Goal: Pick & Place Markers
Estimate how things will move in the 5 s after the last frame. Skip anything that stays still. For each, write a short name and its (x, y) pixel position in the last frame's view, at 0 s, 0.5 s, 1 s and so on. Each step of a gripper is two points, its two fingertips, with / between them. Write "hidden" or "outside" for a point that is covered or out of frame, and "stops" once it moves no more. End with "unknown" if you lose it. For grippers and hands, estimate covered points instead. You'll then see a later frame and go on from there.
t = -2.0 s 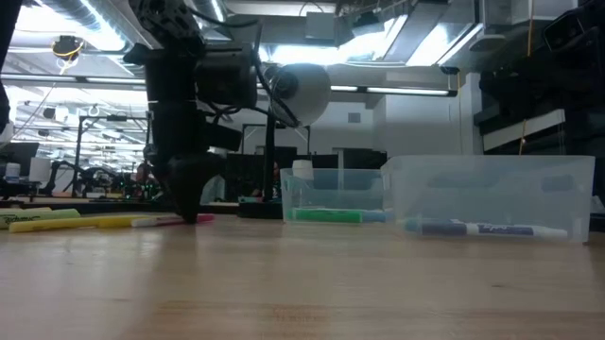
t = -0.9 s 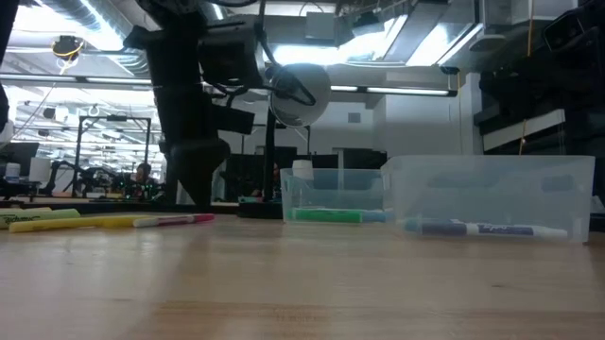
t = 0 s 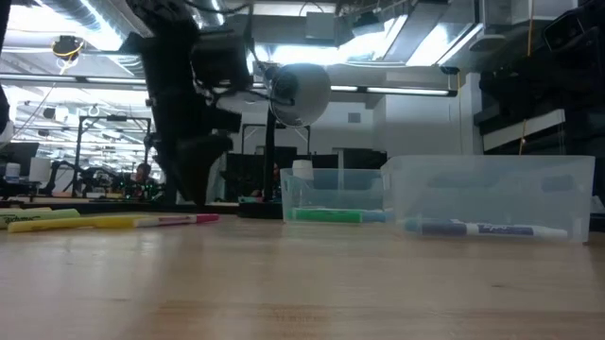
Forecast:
pink and white marker: (177, 220) (177, 220) (180, 220) (192, 221) (210, 222) (213, 222) (219, 211) (247, 179) (324, 102) (368, 57) (407, 53)
yellow highlighter: (140, 221) (140, 221) (147, 221) (157, 221) stops
robot's left gripper: (191, 197)/(201, 204) (190, 199)/(201, 202) (171, 214)/(182, 219) (190, 206)/(201, 210) (213, 222)/(225, 224) (211, 230)/(217, 232) (213, 230)/(214, 231) (255, 180)/(256, 180) (331, 103)/(332, 102) (377, 56)/(378, 54) (411, 51)/(413, 49)

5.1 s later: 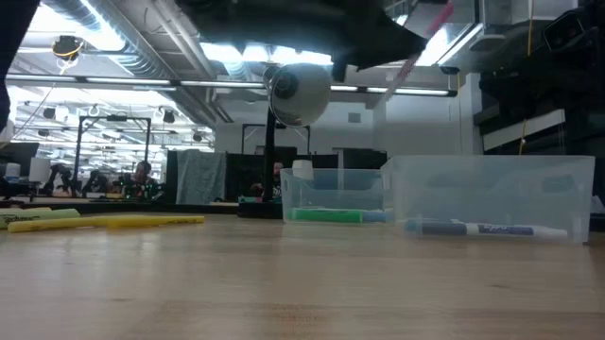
pink and white marker: (418, 54) (458, 73) (470, 90) (463, 104) (471, 143) (482, 188) (492, 225) stops
robot's left gripper: (426, 50)/(427, 48) (479, 70)/(481, 70) (465, 105)/(468, 105) (466, 106)/(469, 105) (456, 109)/(463, 108) (452, 107)/(464, 105) (456, 47)/(466, 44) (380, 32)/(379, 29) (271, 35)/(263, 27) (251, 94)/(244, 87) (253, 97)/(247, 92)
robot's right gripper: (518, 72)/(488, 89) (518, 72)/(488, 89) (518, 72)/(488, 89) (518, 72)/(488, 89) (518, 72)/(488, 89) (518, 72)/(488, 89) (518, 72)/(488, 89) (518, 72)/(488, 89) (518, 72)/(488, 89) (518, 58)/(487, 78) outside

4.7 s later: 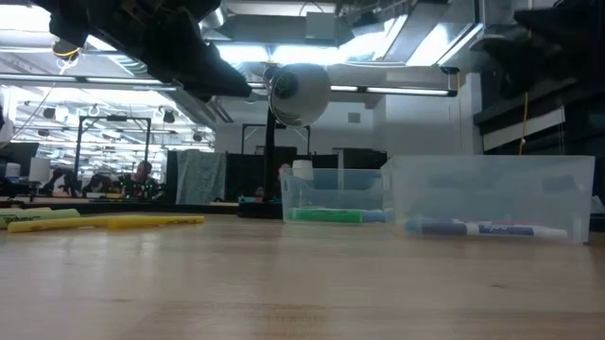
robot's left gripper: (250, 95)/(244, 88) (255, 98)/(251, 95) (255, 100)/(251, 98) (252, 106)/(247, 104) (250, 109)/(246, 107) (245, 115)/(241, 112) (240, 118)/(234, 114) stops
robot's right gripper: (522, 20)/(491, 45) outside outside outside (366, 12)/(336, 59) outside/(328, 43) outside/(483, 43) outside stops

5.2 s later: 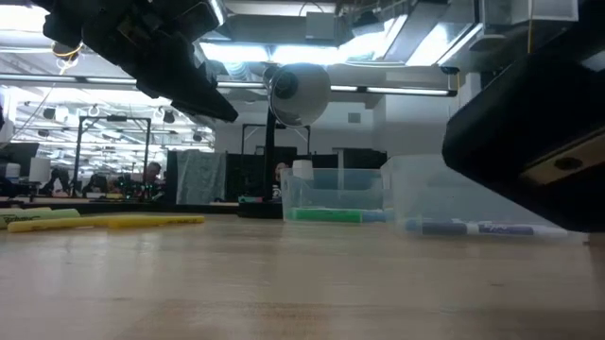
dark red and white marker: hidden (80, 306) (31, 268) (11, 248) hidden hidden hidden hidden hidden hidden hidden
robot's left gripper: (236, 120)/(231, 116) (225, 133)/(220, 128) (105, 142)/(88, 123) (27, 164)/(14, 146) outside outside outside outside outside outside outside
robot's right gripper: outside (282, 275)/(282, 275) (294, 49)/(294, 50) outside (410, 42)/(409, 42) (440, 12)/(439, 13) outside (547, 36)/(545, 36) (564, 17)/(562, 17) (491, 109)/(490, 109) (491, 115)/(490, 115)

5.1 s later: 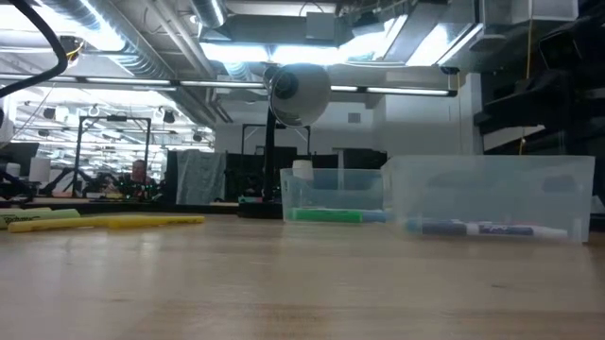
dark red and white marker: hidden hidden hidden (196, 153) (301, 93) (364, 55) (413, 60) (430, 72) (445, 82) (446, 84) (449, 119)
robot's left gripper: outside outside (15, 205)/(9, 202) (213, 161)/(210, 159) (312, 88)/(311, 86) (353, 62)/(353, 61) (432, 75)/(433, 75) (435, 90)/(437, 90) (441, 90)/(443, 90) (450, 78)/(452, 78) (445, 90)/(447, 89)

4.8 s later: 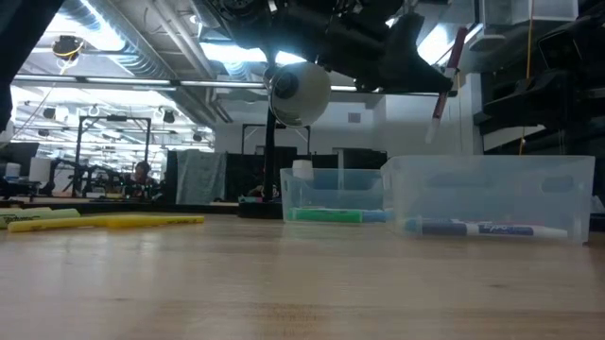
dark red and white marker: (446, 85) (452, 171) (456, 223) stops
robot's left gripper: (446, 88)/(448, 88) (439, 93)/(443, 93) (433, 96)/(442, 95) (418, 56)/(426, 54) (417, 59)/(425, 56) (422, 46)/(430, 41) (416, 65)/(423, 62) (408, 62)/(412, 59) (311, 56)/(310, 51) (233, 81)/(230, 77) (210, 107)/(208, 101)

